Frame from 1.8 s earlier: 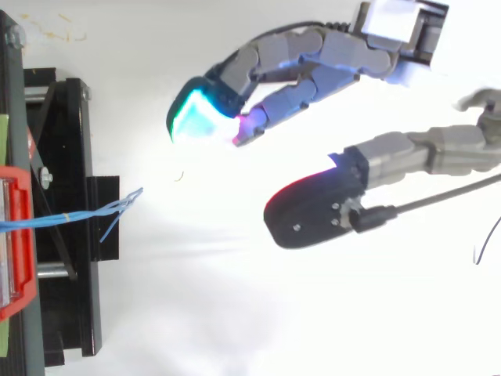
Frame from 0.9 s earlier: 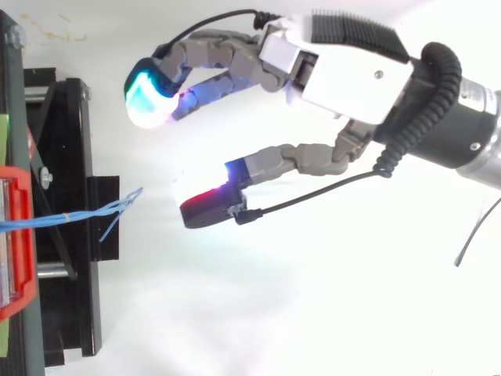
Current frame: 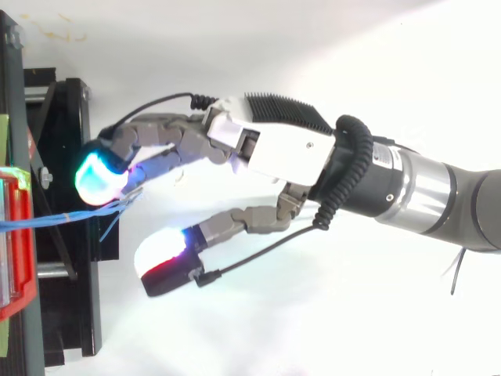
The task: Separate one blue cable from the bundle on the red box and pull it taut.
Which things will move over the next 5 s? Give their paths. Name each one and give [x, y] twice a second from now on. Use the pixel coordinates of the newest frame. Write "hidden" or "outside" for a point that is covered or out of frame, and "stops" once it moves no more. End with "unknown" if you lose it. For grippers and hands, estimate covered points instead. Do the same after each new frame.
blue cable: [72, 216] [77, 239] [83, 243] [89, 237] [86, 241] [94, 208] [99, 201] [110, 204] [121, 207] [116, 203] [106, 218]
blue cable bundle: [77, 217] [83, 245] [85, 248] [86, 241] [85, 244] [91, 210] [94, 205] [102, 210] [110, 214] [107, 209] [101, 221]
robot's hand: [152, 218] [152, 271] [138, 285] [135, 278] [127, 275] [142, 228] [128, 223] [124, 226] [145, 225] [148, 219] [126, 216]

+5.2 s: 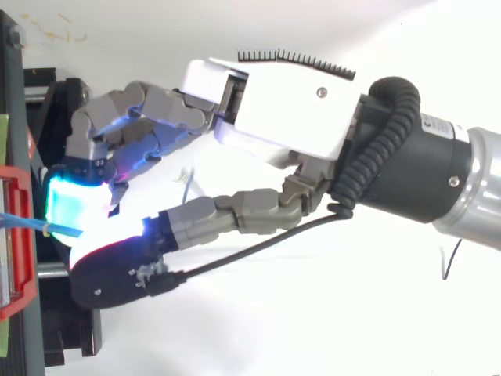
blue cable: [103, 230] [103, 240] [105, 256] [103, 265] [104, 266] [106, 264] [102, 258] [102, 264] stops
blue cable bundle: [99, 233] [100, 242] [101, 260] [101, 270] [101, 274] [102, 277] [95, 273] [97, 276] [97, 274] stops
robot's hand: [120, 226] [134, 236] [131, 252] [132, 262] [128, 262] [126, 264] [123, 265] [126, 267] stops

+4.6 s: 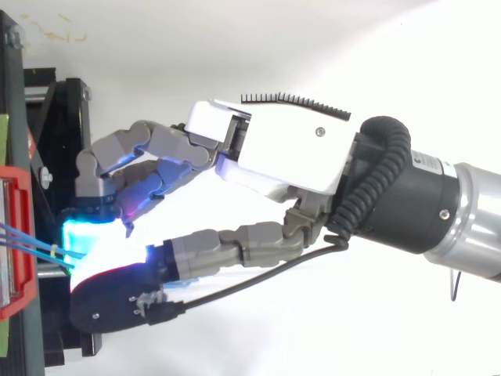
blue cable: [102, 260] [102, 262] [102, 264] [102, 266] [108, 266] [114, 265] [106, 264] [103, 256] [105, 266] [103, 255] [101, 244]
blue cable bundle: [97, 270] [97, 272] [97, 273] [97, 275] [98, 275] [98, 275] [99, 273] [95, 265] [97, 273] [96, 263] [96, 253]
robot's hand: [125, 264] [127, 265] [127, 263] [130, 264] [127, 263] [128, 264] [132, 265] [131, 265] [134, 267] [132, 264] [132, 262]

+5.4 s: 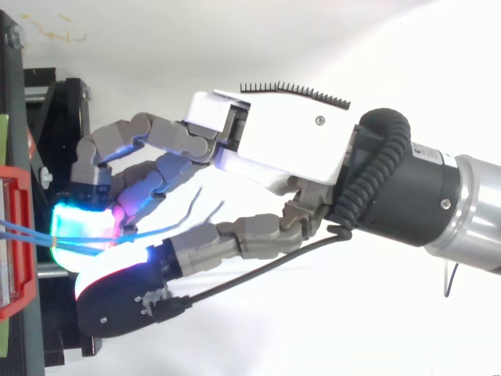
blue cable: [106, 240] [108, 239] [105, 248] [103, 252] [111, 258] [106, 254] [106, 256] [103, 260] [109, 257] [114, 259] [112, 260]
blue cable bundle: [99, 252] [100, 250] [99, 255] [98, 259] [103, 268] [99, 262] [100, 269] [94, 266] [98, 269] [100, 277] [97, 283]
robot's hand: [128, 262] [130, 259] [128, 266] [125, 271] [124, 275] [121, 273] [126, 275] [119, 271] [122, 272] [125, 276] [122, 272]

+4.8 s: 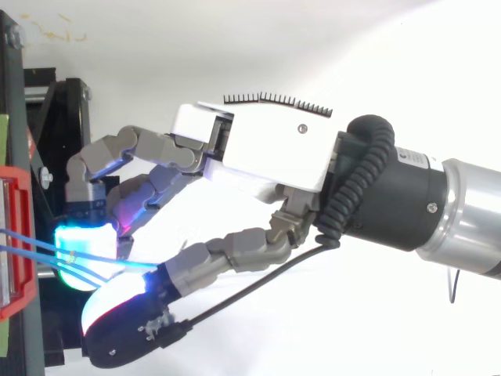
blue cable: [111, 261] [113, 260] [114, 260] [111, 262] [115, 261] [114, 265] [113, 259] [114, 257] [120, 247] [126, 236] [129, 233]
blue cable bundle: [97, 283] [96, 283] [94, 285] [90, 289] [89, 292] [88, 298] [85, 292] [86, 291] [83, 273] [79, 255] [75, 251]
robot's hand: [126, 275] [122, 271] [125, 275] [131, 279] [127, 276] [133, 278] [125, 273] [128, 274] [143, 276] [241, 260] [244, 264]

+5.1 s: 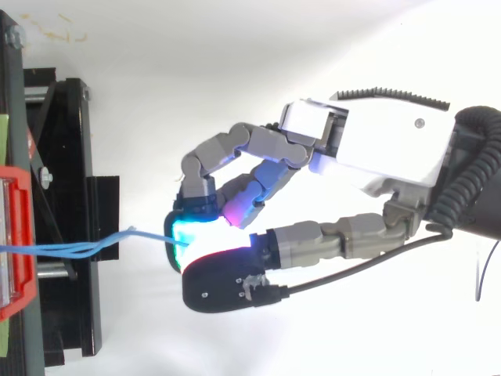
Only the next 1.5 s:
blue cable bundle: [74, 251] [83, 255] stops

